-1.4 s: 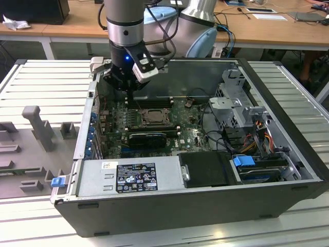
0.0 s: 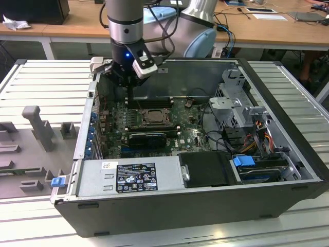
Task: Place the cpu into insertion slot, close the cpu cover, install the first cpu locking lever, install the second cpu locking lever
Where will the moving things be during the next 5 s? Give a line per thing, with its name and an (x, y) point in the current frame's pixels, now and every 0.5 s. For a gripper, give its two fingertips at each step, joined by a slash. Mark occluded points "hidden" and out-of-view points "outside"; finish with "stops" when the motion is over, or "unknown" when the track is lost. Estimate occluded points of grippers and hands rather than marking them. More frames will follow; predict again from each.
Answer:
metal cpu locking lever: (139, 105) (142, 105) (145, 105) (148, 105) (152, 105) (152, 106) (152, 107) (153, 107) stops
gripper: (132, 97)/(132, 97) (141, 97)/(141, 97) (150, 97)/(150, 97) (154, 98)/(154, 98) (154, 101)/(154, 101) (155, 102)/(155, 102) (158, 103)/(158, 103) (158, 104)/(158, 104) (159, 105)/(159, 105) stops

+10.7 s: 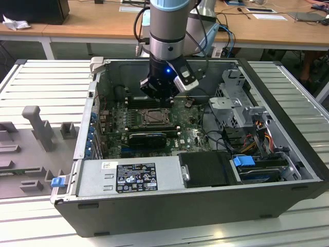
gripper: (162, 107)/(162, 107) (163, 111)/(162, 111) (163, 114)/(163, 114) (163, 117)/(163, 117) (158, 119)/(158, 119) (152, 121)/(152, 121) (152, 123)/(152, 123) (149, 124)/(148, 124) (145, 125)/(145, 125) (143, 125)/(143, 125) (142, 125)/(142, 126)

